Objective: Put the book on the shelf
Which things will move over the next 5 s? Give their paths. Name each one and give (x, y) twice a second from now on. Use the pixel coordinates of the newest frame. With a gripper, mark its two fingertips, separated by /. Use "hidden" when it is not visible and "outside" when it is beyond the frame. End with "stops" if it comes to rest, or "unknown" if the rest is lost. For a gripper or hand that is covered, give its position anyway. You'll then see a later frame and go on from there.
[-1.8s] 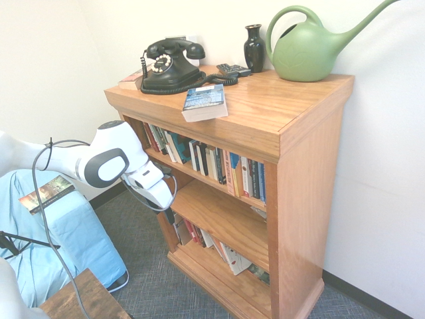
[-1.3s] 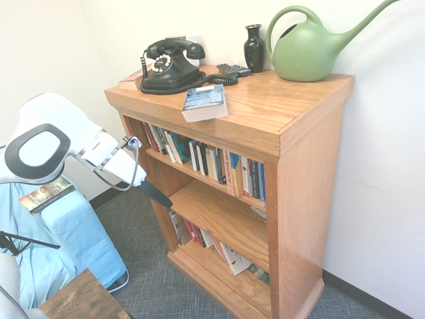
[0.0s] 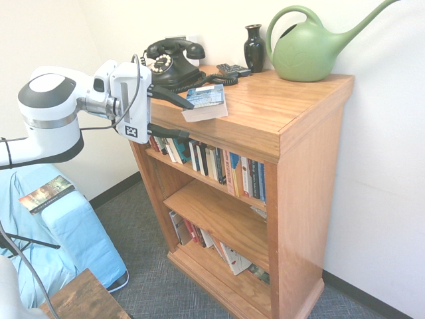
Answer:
blue paperback book: (205, 103) (205, 103) (205, 103) (205, 103) (208, 101) (210, 99) (189, 98) (165, 120) (141, 147) (130, 162) (140, 161)
robot gripper: (193, 107)/(189, 135) (201, 100)/(197, 129) (208, 95)/(204, 125) (209, 95)/(206, 122) (210, 101)/(207, 117) (212, 103)/(208, 116) (188, 106)/(183, 117) (158, 127)/(152, 135) (128, 152)/(120, 158) (115, 167)/(107, 170) (129, 166)/(121, 168)

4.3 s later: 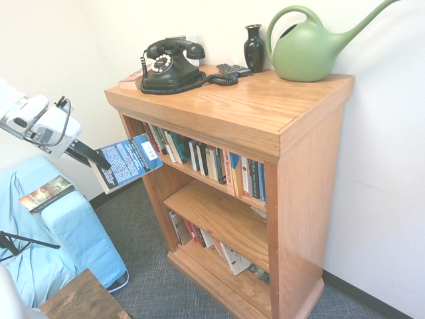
blue paperback book: (126, 163) (136, 162) (146, 161) (156, 156) (165, 155) (167, 156) (171, 159) (176, 159) (183, 152) (188, 147) (190, 146)
robot gripper: (110, 167)/(102, 171) (123, 166)/(116, 169) (137, 165)/(129, 167) (147, 161)/(139, 162) (155, 159)/(147, 159) (158, 158)/(150, 158) (165, 161)/(157, 160) (171, 159)/(164, 158) (178, 152)/(171, 151) (183, 147)/(176, 146) (187, 147)/(178, 145)

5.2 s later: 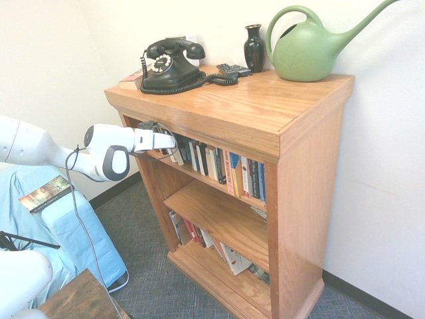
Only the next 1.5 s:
robot gripper: (188, 147)/(177, 144) (192, 154)/(179, 148) (187, 158)/(175, 152) (165, 159)/(155, 154)

